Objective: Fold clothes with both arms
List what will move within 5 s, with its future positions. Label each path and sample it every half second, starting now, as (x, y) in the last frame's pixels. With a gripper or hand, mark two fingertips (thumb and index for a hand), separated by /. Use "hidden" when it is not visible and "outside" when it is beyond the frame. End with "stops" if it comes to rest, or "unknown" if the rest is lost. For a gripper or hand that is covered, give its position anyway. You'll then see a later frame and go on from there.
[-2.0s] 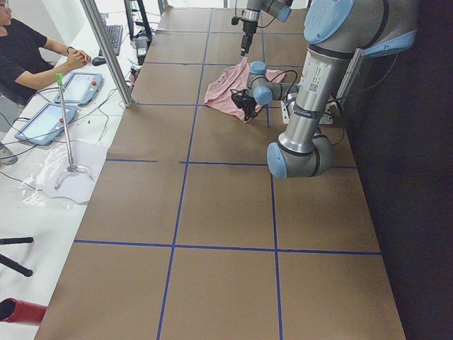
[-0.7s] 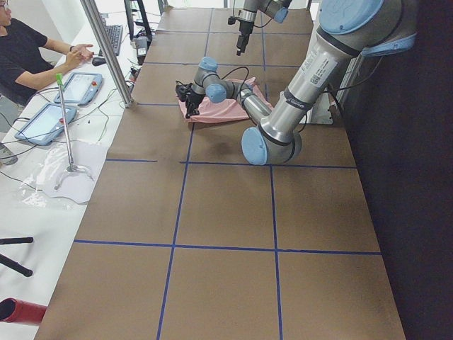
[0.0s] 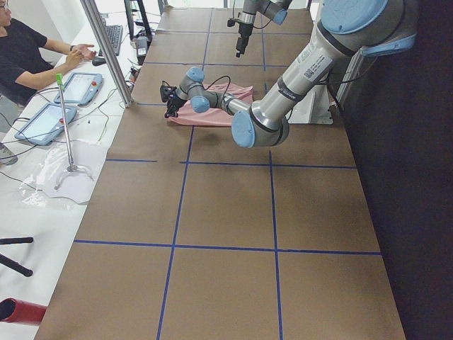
robot's left gripper: (167, 117)/(166, 117) (163, 120)/(162, 115) (178, 119)/(176, 105) (219, 120)/(211, 107) (251, 127)/(241, 117) (256, 129)/(246, 119) (254, 128)/(248, 122) (251, 124)/(251, 123) stops
robot's right gripper: (238, 58)/(242, 55) (238, 59)/(242, 55) (237, 59)/(242, 56) (237, 60)/(241, 57) (237, 60)/(241, 57) (237, 60)/(241, 56) (236, 59)/(241, 56) (236, 59)/(241, 56) (237, 62)/(241, 58) (239, 75)/(244, 70) (242, 88)/(247, 81)

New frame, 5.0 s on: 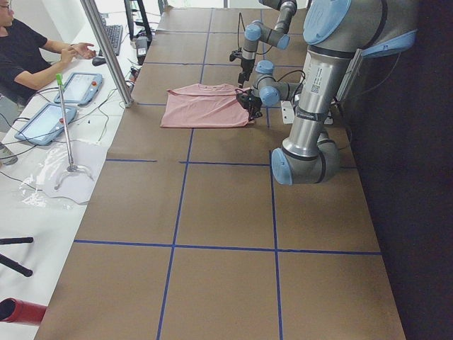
pink shirt: (208, 107) (208, 107) (208, 107) (208, 107) (208, 107) (208, 107) (208, 107) (208, 107) (211, 106) (217, 107) (222, 107)
robot's left gripper: (250, 121)/(250, 120) (250, 121)/(250, 121) (250, 121)/(250, 121) (250, 122)/(250, 122) (250, 122)/(250, 122) (250, 122)/(250, 122) (250, 122)/(250, 122) (250, 122)/(250, 122) (250, 122)/(250, 122) (255, 118)/(255, 118) (270, 112)/(270, 112)
robot's right gripper: (242, 88)/(247, 82) (242, 93)/(247, 85) (242, 93)/(248, 86) (244, 93)/(246, 90) (244, 93)/(246, 90) (243, 93)/(246, 89) (243, 93)/(246, 90) (245, 92)/(245, 92) (245, 91)/(245, 90) (246, 87)/(246, 87) (255, 81)/(255, 81)

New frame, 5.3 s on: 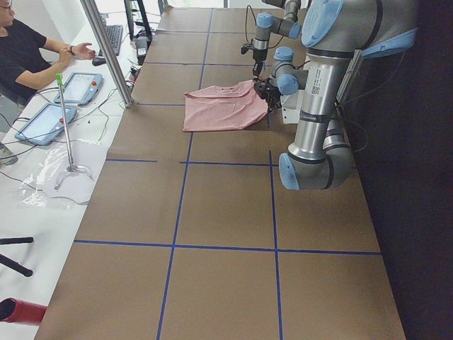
pink shirt: (226, 108) (219, 109) (213, 110) (209, 109) (205, 108) stops
hand on the right: (92, 44)/(96, 52) (92, 44)/(96, 52) (92, 44)/(96, 52) (90, 46)/(94, 54) (87, 49)/(93, 55) (86, 50)/(91, 57) (85, 52)/(90, 58) stops
robot's left gripper: (269, 112)/(269, 112) (248, 110)/(248, 110) (226, 111)/(226, 111) (183, 123)/(182, 122) (175, 135)/(171, 124) (165, 135)/(162, 120) (150, 153)/(154, 137) (151, 188)/(162, 170) (160, 218)/(173, 197) (177, 244)/(187, 222) (190, 251)/(198, 227)
robot's right gripper: (256, 82)/(256, 82) (242, 81)/(242, 81) (220, 83)/(221, 83) (188, 88)/(189, 87) (170, 82)/(177, 77) (168, 62)/(174, 55) (188, 28)/(190, 20) (209, 11)/(207, 5) (218, 9)/(216, 3) (223, 11)/(222, 5) (227, 11)/(226, 6)

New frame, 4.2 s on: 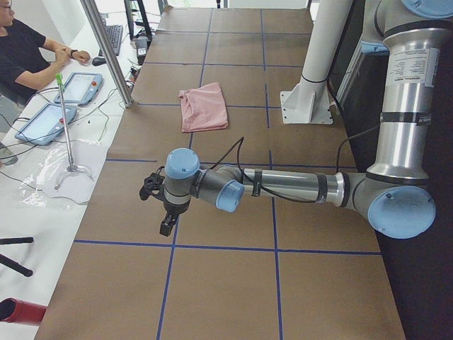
robot's left gripper: (168, 232)/(179, 211) (185, 250)/(193, 227) (191, 251)/(200, 228) (191, 250)/(201, 227) (190, 249)/(200, 226) (192, 246)/(201, 222) (193, 245)/(199, 221) (194, 245)/(199, 221) (193, 243)/(198, 219) (191, 241)/(197, 218) (190, 240)/(196, 217)

